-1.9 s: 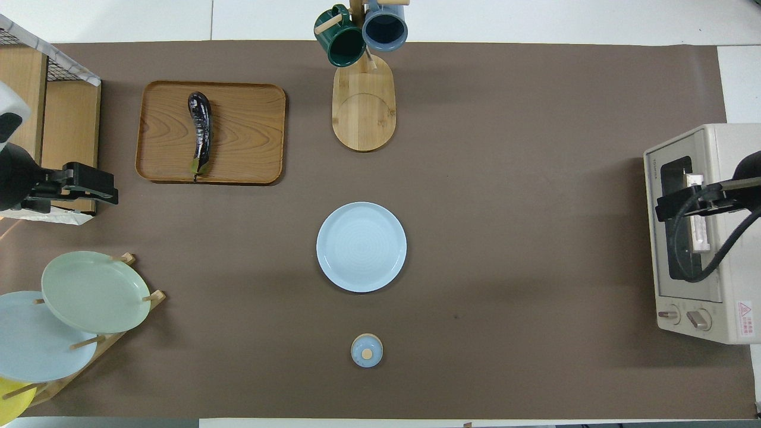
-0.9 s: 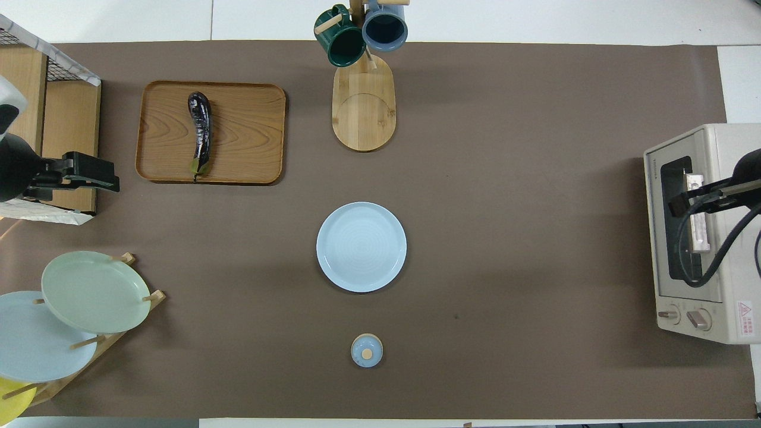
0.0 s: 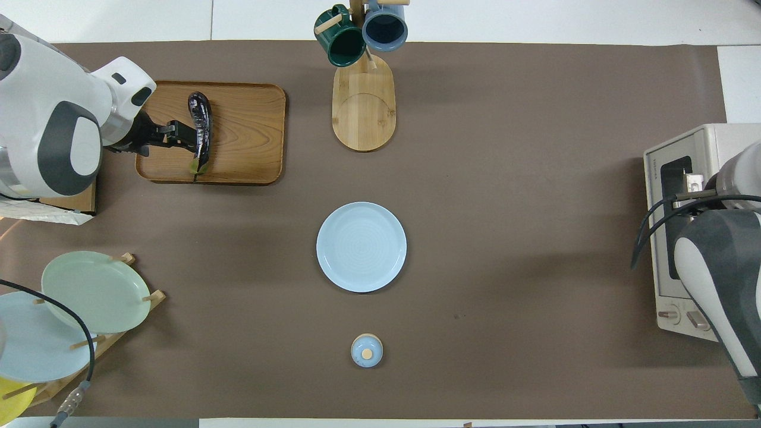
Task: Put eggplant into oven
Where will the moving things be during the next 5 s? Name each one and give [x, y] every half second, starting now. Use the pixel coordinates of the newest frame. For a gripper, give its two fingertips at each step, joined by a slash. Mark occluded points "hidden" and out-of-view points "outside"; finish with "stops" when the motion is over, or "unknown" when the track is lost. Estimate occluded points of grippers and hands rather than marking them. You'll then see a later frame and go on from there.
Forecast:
purple eggplant: [201, 133] [201, 133] [201, 133] [190, 128] [178, 127] [280, 187] [349, 238] [365, 249] stops
toaster oven door: [684, 218] [684, 218] [661, 219] [634, 222] [617, 224] stops
robot's left gripper: [190, 145]/[146, 149] [214, 142]/[174, 145] [224, 144]/[186, 144] [214, 147]/[197, 147] [187, 141]/[174, 142] [287, 199]/[272, 202] [371, 254]/[358, 256] [380, 263]/[367, 264] [384, 257]/[358, 260] [300, 199]/[251, 208] [169, 196]/[117, 201]
robot's right gripper: [700, 211]/[699, 211] [703, 213]/[703, 213] [661, 214]/[661, 214] [579, 219]/[578, 219] [567, 223]/[567, 223] [541, 217]/[540, 217] [576, 226]/[541, 227] [578, 224]/[531, 226] [570, 222]/[524, 224] [496, 218]/[451, 224] [349, 233]/[302, 241]

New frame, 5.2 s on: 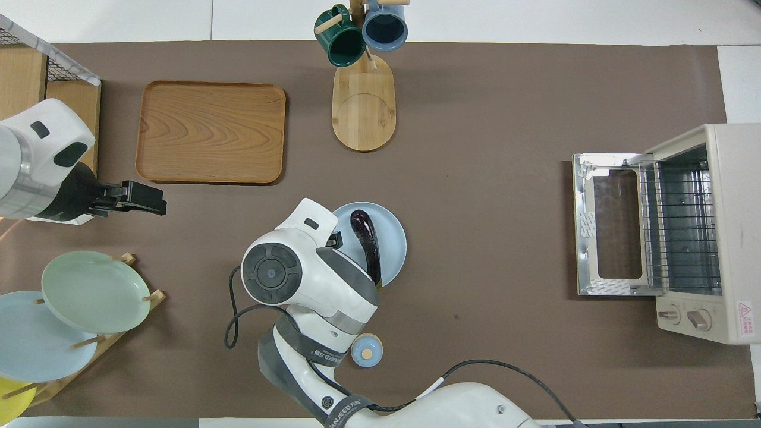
purple eggplant: [369, 251] [369, 250] [382, 236] [493, 191] [631, 196] hidden hidden hidden hidden [690, 216] [690, 216]
light blue plate: [361, 246] [362, 245] [376, 235] [483, 198] [621, 203] hidden hidden hidden hidden [680, 221] [680, 221]
robot's left gripper: [159, 205]/[105, 208] [153, 207]/[97, 209] [118, 197]/[54, 198] [124, 190]/[62, 191] [125, 190]/[63, 191] [121, 190]/[59, 191] [115, 189]/[52, 190] [100, 187]/[37, 191] stops
robot's right gripper: [326, 239]/[282, 248] [330, 245]/[304, 250] [330, 247]/[328, 248] [426, 207]/[424, 207] [564, 216]/[562, 216] [612, 221]/[611, 222] [630, 224]/[629, 224] [637, 235]/[635, 236] [623, 217]/[609, 223] [554, 219]/[553, 219] [562, 229]/[562, 229]

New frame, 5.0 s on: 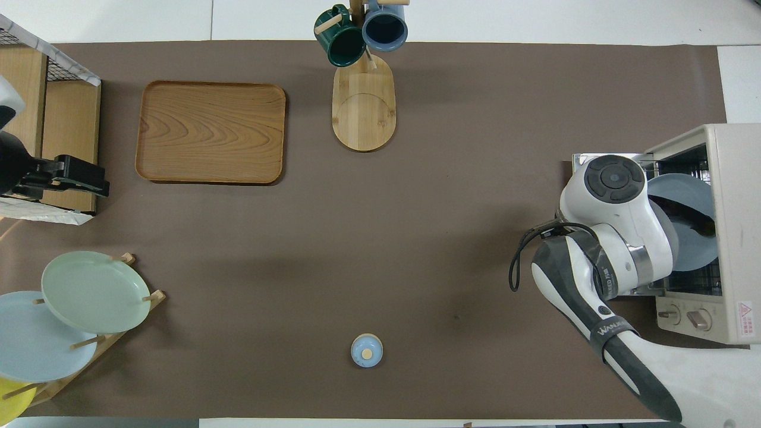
light blue plate: [680, 221] hidden hidden hidden [709, 221] stops
toaster oven door: [617, 224] [643, 221] [669, 219] [684, 218] stops
robot's right gripper: [563, 229]/[563, 229] [570, 227]/[570, 227] [629, 205]/[629, 206] [693, 205]/[691, 206] [717, 188]/[671, 201] [708, 195]/[648, 205] [716, 196]/[655, 204] [720, 196]/[659, 203] [720, 196]/[659, 203] [720, 196]/[659, 203] [727, 195]/[665, 202]

